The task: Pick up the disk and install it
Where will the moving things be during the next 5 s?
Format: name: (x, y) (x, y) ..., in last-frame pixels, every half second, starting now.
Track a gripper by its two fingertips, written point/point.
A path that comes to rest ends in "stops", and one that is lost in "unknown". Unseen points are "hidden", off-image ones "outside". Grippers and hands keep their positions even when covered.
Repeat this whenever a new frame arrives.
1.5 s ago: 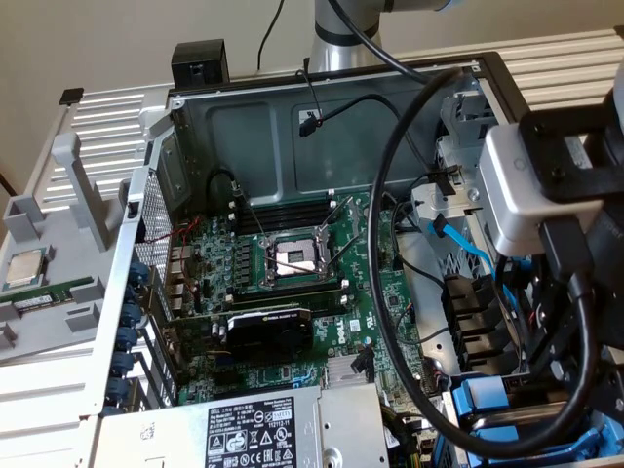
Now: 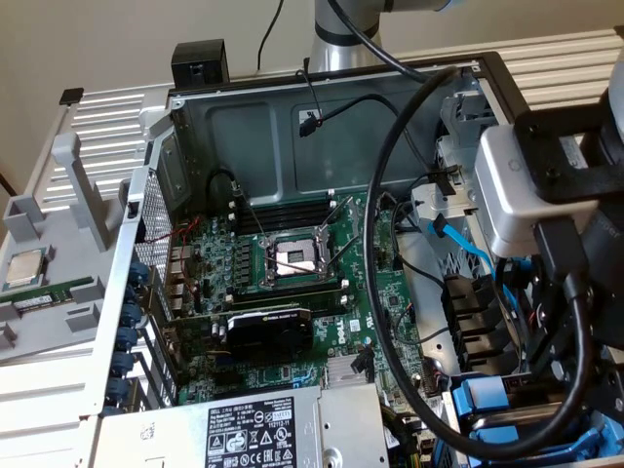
black robot gripper: (604, 423)/(590, 403) (602, 424)/(588, 403) (600, 425)/(587, 404) (598, 425)/(585, 405) (597, 424)/(583, 404) (596, 423)/(582, 403) (595, 422)/(581, 402) (594, 421)/(581, 400) stops

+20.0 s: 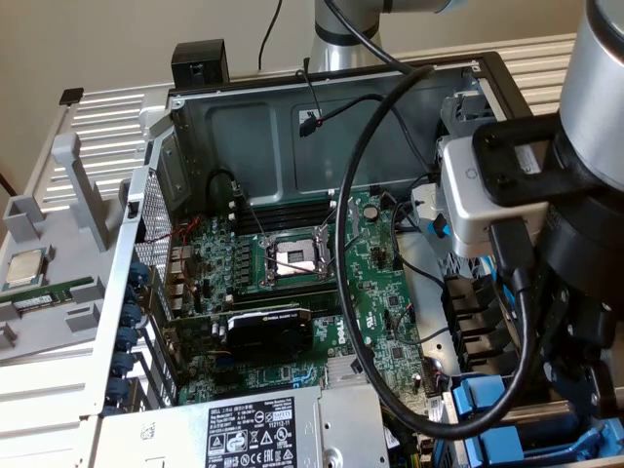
black robot gripper: (581, 417)/(567, 397) (582, 416)/(569, 395) (584, 415)/(570, 394) (585, 413)/(571, 393) (586, 412)/(573, 392) (587, 402)/(572, 383) (587, 386)/(570, 369) (587, 370)/(568, 356) (587, 354)/(565, 342) (583, 325)/(563, 307) (579, 297)/(561, 273)

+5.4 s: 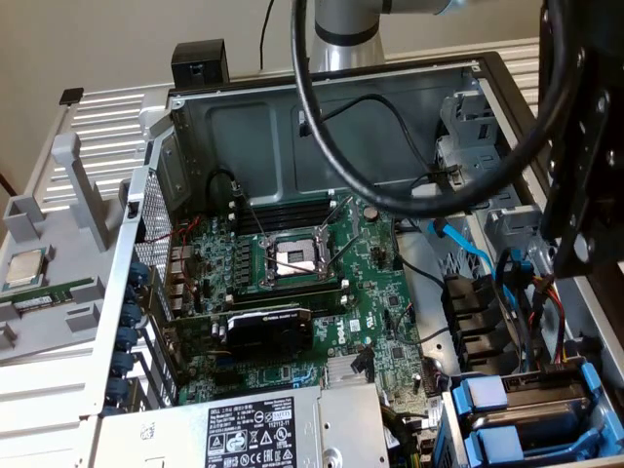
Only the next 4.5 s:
black robot gripper: (575, 274)/(560, 245) (573, 270)/(557, 240) (571, 265)/(555, 235) (569, 261)/(553, 230) (566, 256)/(551, 225) (565, 253)/(549, 222) (563, 251)/(548, 220) (562, 248)/(547, 218) stops

